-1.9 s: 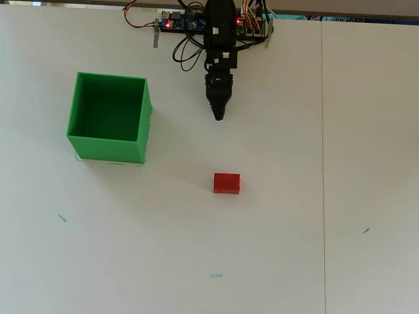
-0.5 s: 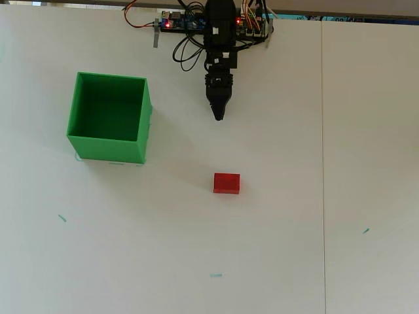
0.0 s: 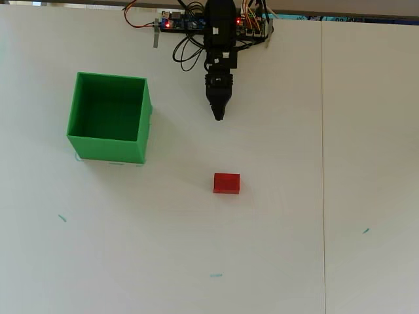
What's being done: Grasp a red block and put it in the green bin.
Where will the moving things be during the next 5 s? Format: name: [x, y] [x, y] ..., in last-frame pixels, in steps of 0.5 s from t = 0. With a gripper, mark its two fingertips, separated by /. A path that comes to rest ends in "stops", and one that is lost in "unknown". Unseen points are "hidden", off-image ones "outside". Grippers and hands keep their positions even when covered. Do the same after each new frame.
black gripper: [219, 120]/[219, 118] [219, 120]/[219, 118] [224, 121]/[224, 119] [231, 133]/[230, 131] [230, 156]/[229, 153] [222, 170]/[222, 163] [235, 182]/[233, 170] [238, 188]/[236, 172] [228, 189]/[228, 171] [221, 192]/[222, 172] [219, 195]/[221, 174]

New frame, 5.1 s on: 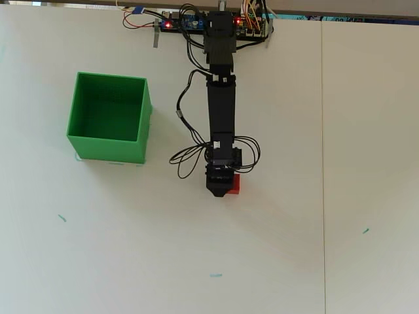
red block: [227, 183] [226, 182] [212, 155] [172, 115] [138, 105] [116, 110] [97, 100] [98, 95] [131, 116] [132, 111] [132, 111]
black gripper: [219, 196]/[221, 174] [222, 193]/[223, 176] [207, 165]/[208, 153] [166, 125]/[170, 116] [130, 113]/[136, 105] [106, 116]/[113, 108] [86, 106]/[95, 98] [76, 96]/[88, 88] [79, 97]/[94, 88] [125, 110]/[134, 101] [198, 108]/[200, 104]

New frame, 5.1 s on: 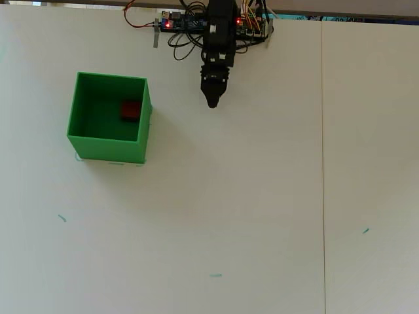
black gripper: [212, 107]/[213, 104] [210, 113]/[211, 111] [209, 119]/[209, 118] stops

